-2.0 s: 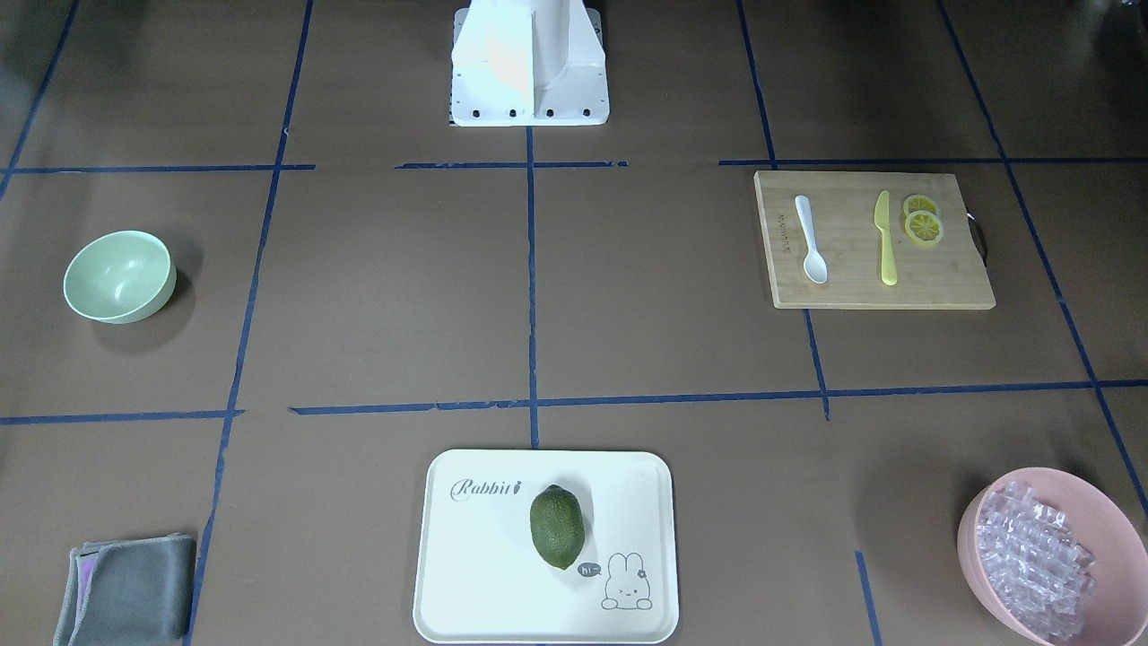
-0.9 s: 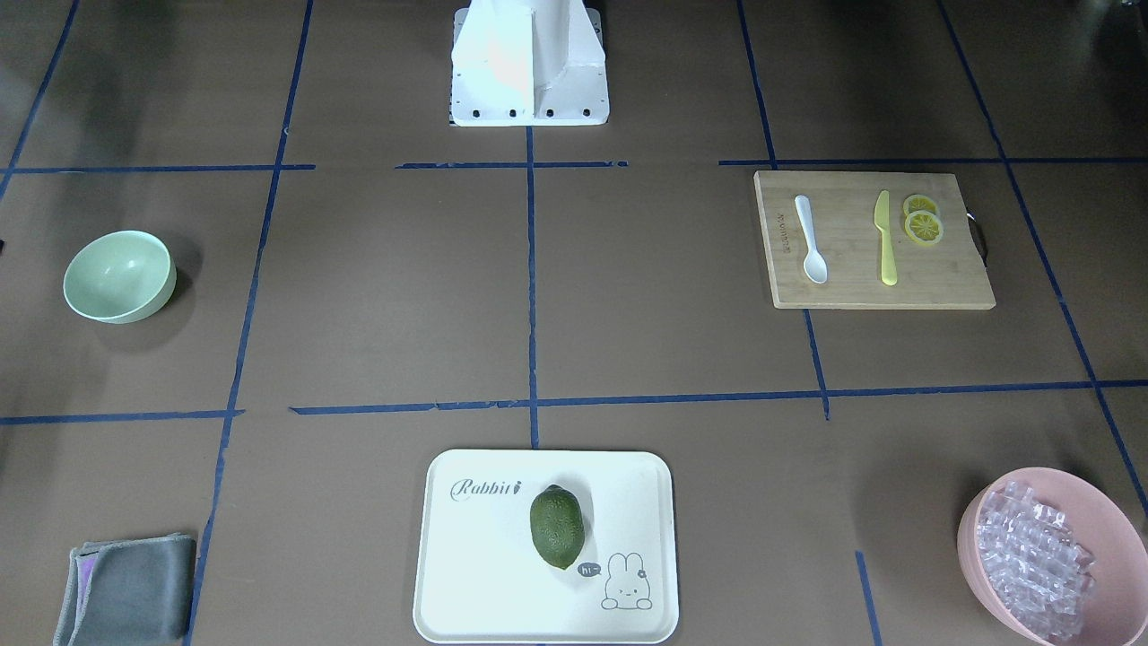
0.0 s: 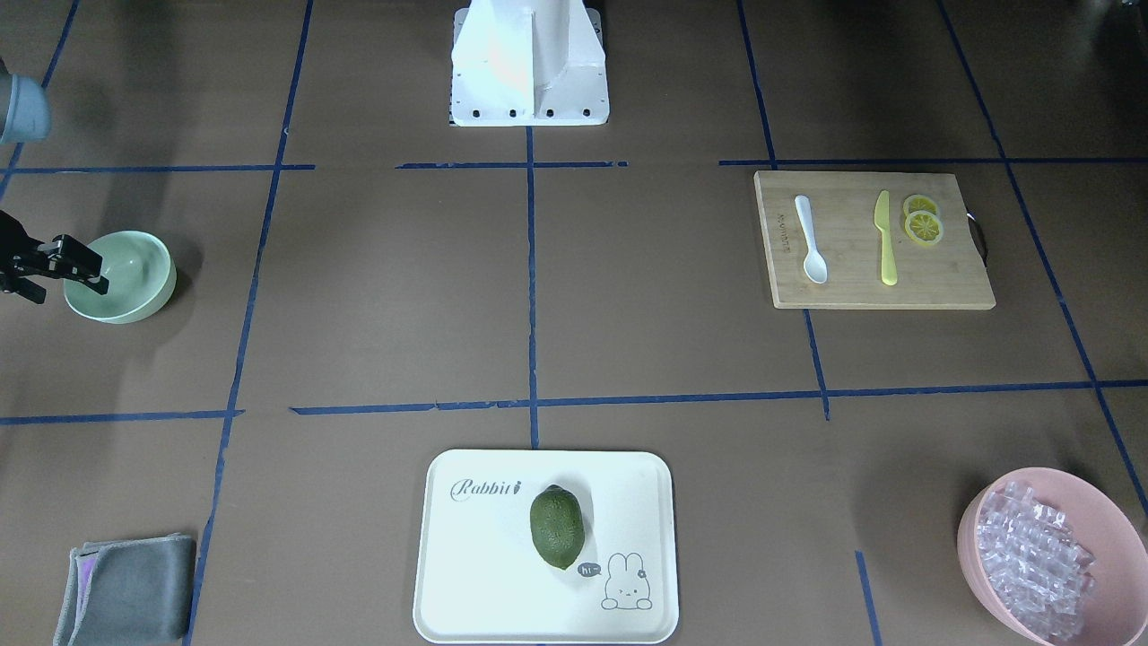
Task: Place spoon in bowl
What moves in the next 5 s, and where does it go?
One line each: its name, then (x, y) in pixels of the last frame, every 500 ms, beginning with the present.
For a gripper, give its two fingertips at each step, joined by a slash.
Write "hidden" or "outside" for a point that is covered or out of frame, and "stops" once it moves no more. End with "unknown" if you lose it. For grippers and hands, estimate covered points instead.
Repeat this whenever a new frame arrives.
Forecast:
mint green bowl: (120, 276) (129, 278) (222, 279) (386, 280) (485, 271) (521, 267) (530, 266) stops
robot's left gripper: outside outside outside outside outside outside outside outside outside outside (1123, 258)/(1052, 249)
robot's right gripper: (105, 282)/(45, 291) (91, 280)/(71, 283) (120, 292)/(117, 293) (323, 286)/(321, 286) (479, 257)/(477, 256) (497, 252)/(494, 252) (504, 260)/(458, 255) (367, 305)/(292, 307) (86, 321)/outside outside outside

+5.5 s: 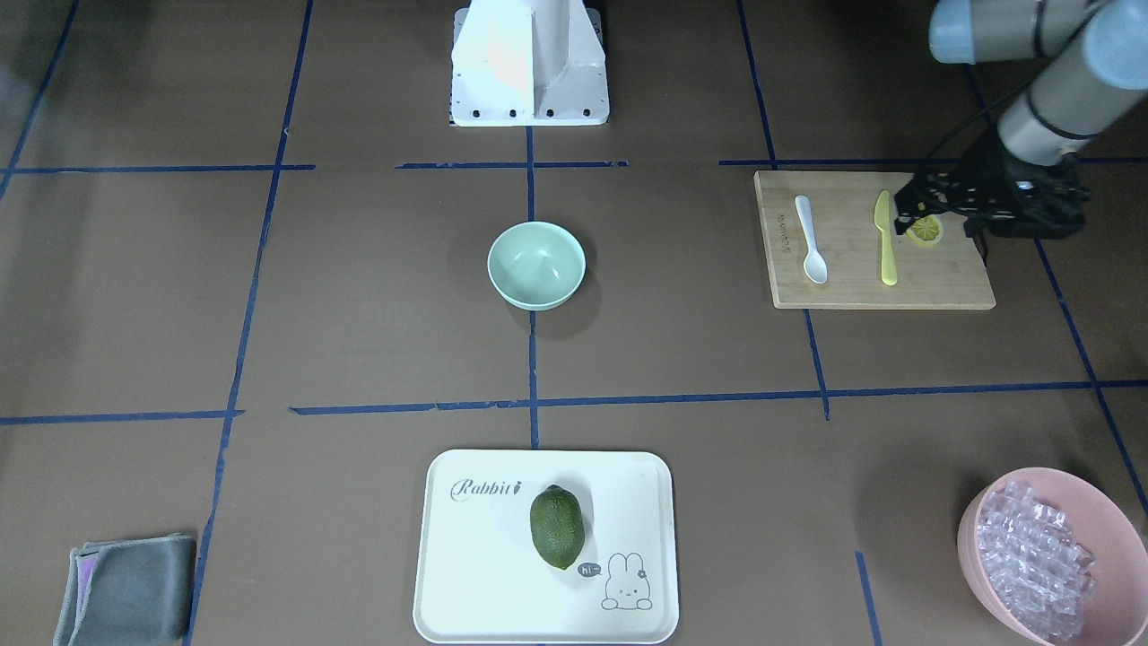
white plastic spoon: (811, 242) (811, 242) (811, 242) (811, 242) (808, 239) (805, 237) (772, 238) (704, 243) (640, 247) (595, 245) (551, 242)
robot's left gripper: (965, 235)/(899, 233) (872, 230)/(811, 231) (853, 239)/(794, 238) (836, 246)/(795, 245) (824, 248)/(794, 247) (811, 245)/(800, 244) (787, 239)/(778, 239) (716, 250)/(706, 248) (630, 255)/(620, 252) (546, 260)/(535, 257) (528, 243)/(517, 241)

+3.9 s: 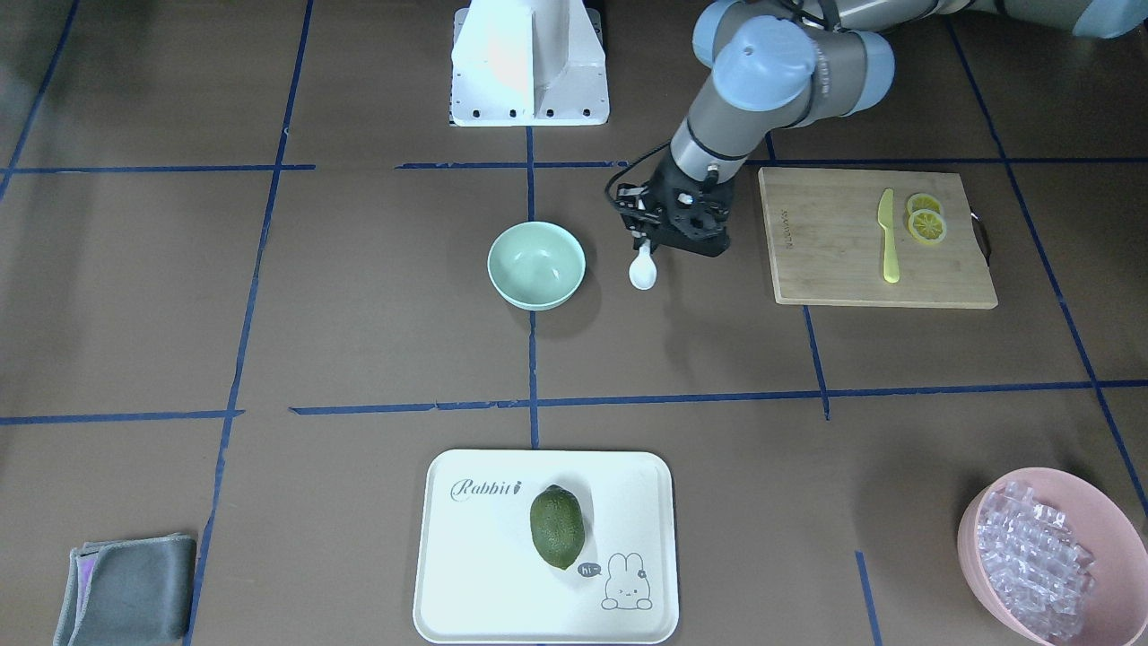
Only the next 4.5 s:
white plastic spoon: (646, 248) (601, 245) (557, 242) (530, 242) (532, 246) stops
robot's left gripper: (644, 254)/(634, 251) (554, 260)/(543, 258) (528, 244)/(518, 242) (539, 243)/(505, 236) (561, 252)/(499, 240) (623, 276)/(557, 266) (778, 289)/(709, 278) (990, 278)/(917, 266) outside/(1130, 218) outside

